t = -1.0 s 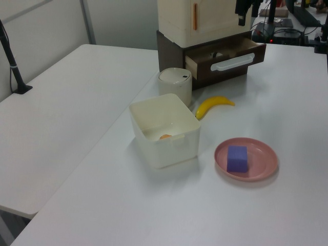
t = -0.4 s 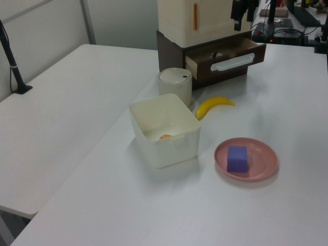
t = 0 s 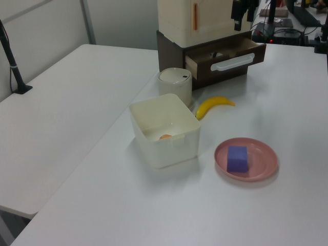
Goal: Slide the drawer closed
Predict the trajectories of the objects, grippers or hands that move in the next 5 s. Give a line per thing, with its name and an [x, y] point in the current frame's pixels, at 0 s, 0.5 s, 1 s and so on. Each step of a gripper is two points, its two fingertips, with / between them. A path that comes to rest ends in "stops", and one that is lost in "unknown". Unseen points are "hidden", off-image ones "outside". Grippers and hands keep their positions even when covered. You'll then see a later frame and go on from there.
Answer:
brown drawer with white handle: [222, 55] [222, 55] [222, 55] [222, 55] [222, 55] [222, 55] [220, 53] [214, 49] [211, 46] stops
gripper: [249, 22]/[238, 30] [255, 26]/[245, 34] [259, 40]/[254, 45] [263, 59]/[263, 59] [255, 75]/[255, 75] [245, 86]/[245, 86] [238, 75]/[238, 75] [231, 67]/[231, 67] [230, 65]/[229, 65] [229, 60]/[228, 60] [228, 67]/[228, 67]

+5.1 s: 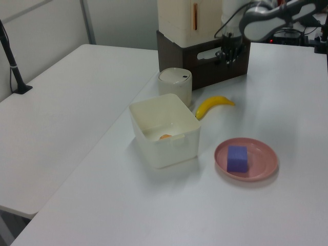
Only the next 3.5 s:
gripper: [229, 66]/[229, 66] [242, 47]/[242, 47] [250, 26]/[249, 27] [251, 27]/[242, 33] [241, 27]/[233, 36] [241, 27]/[233, 37] [244, 28]/[236, 37] [244, 28]/[234, 37]

